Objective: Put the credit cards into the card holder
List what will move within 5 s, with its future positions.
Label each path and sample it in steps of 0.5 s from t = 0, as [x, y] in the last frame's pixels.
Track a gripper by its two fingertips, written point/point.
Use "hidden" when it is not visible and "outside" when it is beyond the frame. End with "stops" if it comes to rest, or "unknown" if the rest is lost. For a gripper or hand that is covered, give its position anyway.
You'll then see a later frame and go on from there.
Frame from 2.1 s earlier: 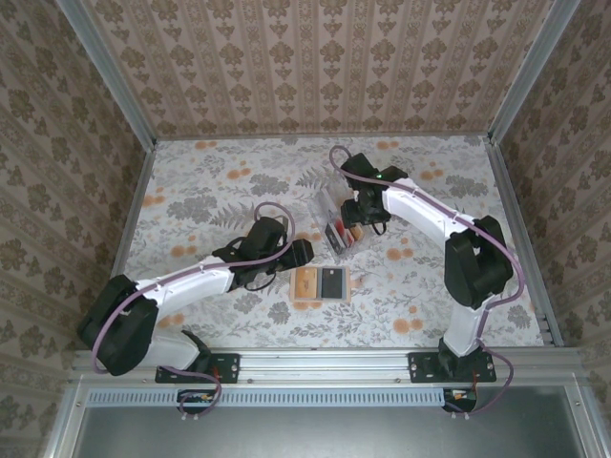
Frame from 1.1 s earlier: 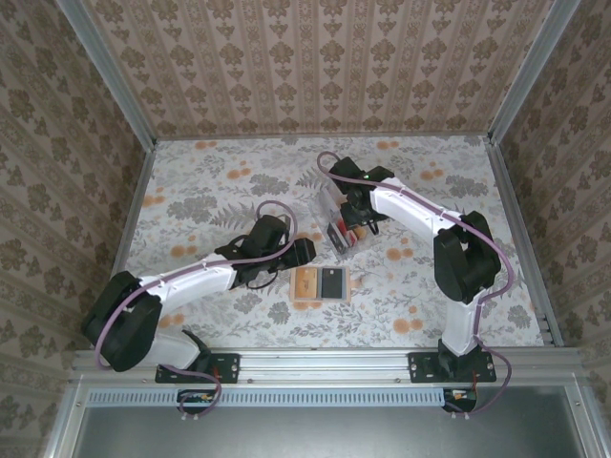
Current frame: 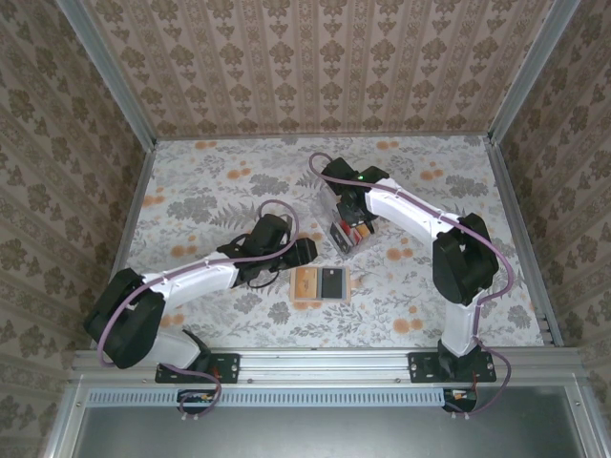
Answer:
orange credit card: [358, 225] [359, 225] [360, 223] [345, 223] [329, 223] [319, 224] [317, 224] [324, 231] [346, 267] [350, 274] [347, 270]
robot's left gripper: [294, 256]/[313, 251] [294, 256]/[313, 251] [294, 256]/[313, 251] [295, 248]/[313, 242] [301, 233]/[314, 224] [308, 226]/[316, 220] [310, 225]/[316, 221] [304, 233]/[314, 227] [285, 269]/[299, 263] [287, 278]/[301, 274] [289, 281]/[302, 277]
robot's right gripper: [360, 216]/[367, 213] [361, 215]/[364, 214] [361, 213]/[363, 212] [359, 218]/[361, 218] [334, 223]/[336, 224] [324, 223]/[326, 224] [320, 222]/[323, 224] [334, 230]/[335, 231] [353, 275]/[354, 275] stops

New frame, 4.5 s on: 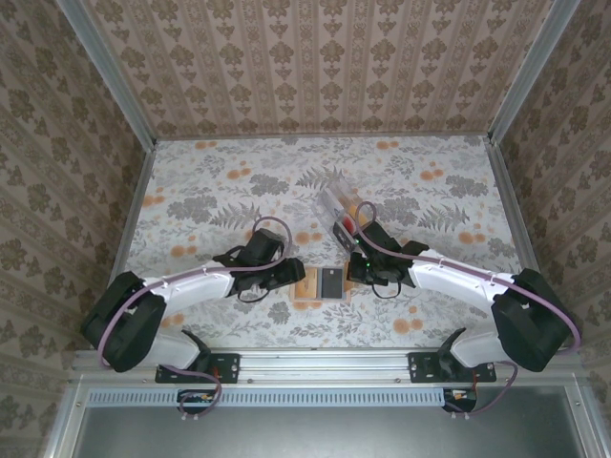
orange credit card: [350, 274] [347, 270] [344, 266] [341, 266] [338, 267] [331, 278] [325, 279] [321, 279] [318, 280] [320, 282] [322, 284]
robot's right gripper: [351, 274]/[352, 274] [349, 274]/[350, 274] [346, 269]/[347, 269] [331, 266]/[333, 267] [339, 267]/[341, 267] [333, 276]/[334, 276] [326, 277]/[328, 278] [325, 280]/[326, 280] [322, 283]/[324, 283] [325, 285]/[326, 285] [327, 285]/[328, 286]

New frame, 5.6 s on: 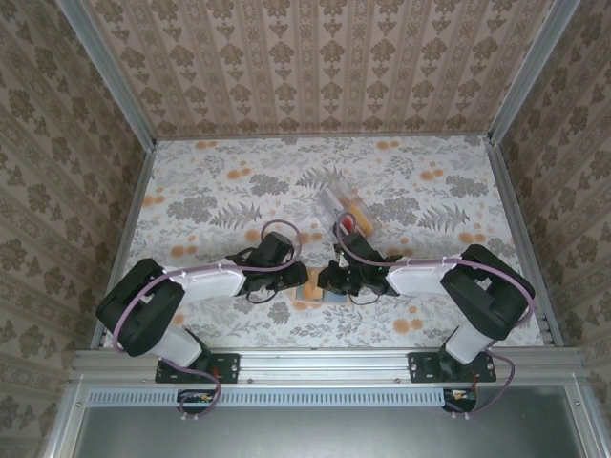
robot's left gripper: [294, 279]/[304, 276] [294, 279]/[303, 277] [295, 279]/[303, 277] [295, 280]/[304, 277] [296, 279]/[304, 277] [295, 280]/[304, 278] [291, 275]/[303, 271] [282, 268]/[299, 262] [278, 266]/[298, 258] [275, 263]/[295, 254] [272, 264]/[293, 255]
robot's right gripper: [318, 285]/[320, 286] [319, 287]/[325, 288] [317, 285]/[326, 288] [322, 287]/[327, 288] [315, 285]/[322, 287] [320, 276]/[334, 280] [344, 232]/[357, 232] [341, 235]/[353, 232] stops

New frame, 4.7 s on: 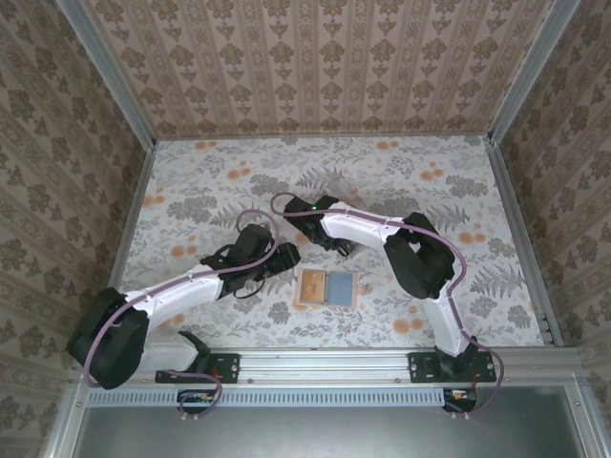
black credit card: hidden hidden hidden hidden hidden [337, 237] [333, 236] [328, 236] [324, 239] [320, 254] [317, 270]
clear plastic card box: [347, 217] [347, 217] [347, 217] [347, 216] [354, 209] stops
robot's left gripper: [274, 264]/[294, 255] [272, 264]/[293, 255] [272, 265]/[292, 256] [272, 265]/[292, 256] [272, 265]/[292, 256] [272, 266]/[292, 257] [292, 249]/[306, 240] [313, 239]/[321, 232] [317, 232]/[320, 229] [318, 230]/[318, 230] [313, 262]/[313, 262]
robot's right gripper: [343, 235]/[353, 228] [344, 233]/[354, 226] [345, 232]/[354, 226] [347, 229]/[352, 225] [347, 227]/[349, 225] [347, 228]/[348, 228] [353, 236]/[353, 236] [336, 239]/[336, 239] [332, 235]/[333, 236] [332, 238]/[336, 242] [342, 274]/[346, 276]

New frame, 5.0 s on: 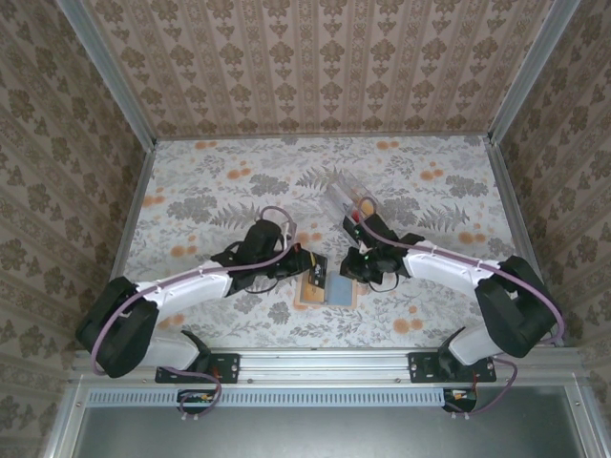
black credit card: [317, 270] [321, 283] [324, 285] [325, 286] [327, 287] [328, 287] [330, 286] [331, 285] [332, 286] stops
robot's left gripper: [313, 261]/[313, 261] [317, 274]/[317, 274] [321, 276]/[321, 276] [320, 276]/[320, 276] [321, 277]/[321, 277] [322, 280]/[324, 280] [327, 277]/[328, 277] [325, 276]/[326, 276] [325, 276]/[327, 276] [326, 280]/[330, 279] [328, 280]/[335, 279]
robot's right gripper: [342, 273]/[346, 275] [352, 285]/[355, 286] [353, 287]/[355, 288] [353, 287]/[355, 288] [353, 287]/[355, 288] [353, 287]/[355, 288] [353, 287]/[355, 288] [352, 287]/[355, 288] [352, 287]/[355, 288] stops

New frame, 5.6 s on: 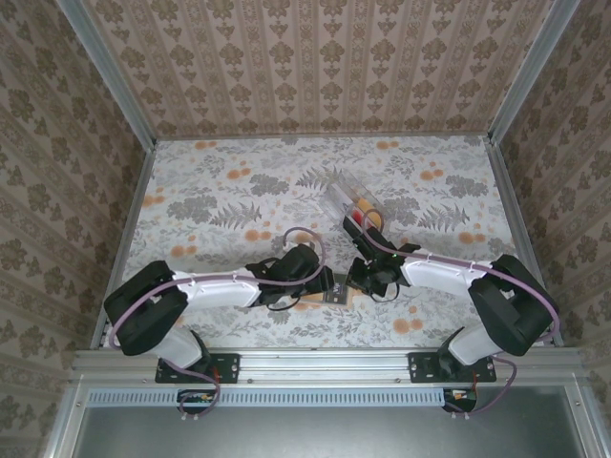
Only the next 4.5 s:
beige card holder wallet: [323, 287] [323, 287] [323, 287] [326, 287] [334, 286] stops
robot's left gripper: [314, 281]/[329, 278] [287, 272]/[305, 267] [292, 279]/[309, 274] [297, 277]/[308, 273] [323, 269]/[333, 267] [339, 277]/[348, 274] [336, 274]/[344, 271] [335, 274]/[343, 271] [318, 279]/[330, 277] [319, 285]/[330, 284]
robot's right gripper: [349, 284]/[354, 287] [343, 275]/[349, 278] [344, 284]/[350, 286] [346, 285]/[351, 287] [346, 283]/[352, 286] [367, 273]/[373, 276] [353, 275]/[356, 277] [350, 281]/[352, 282] stops

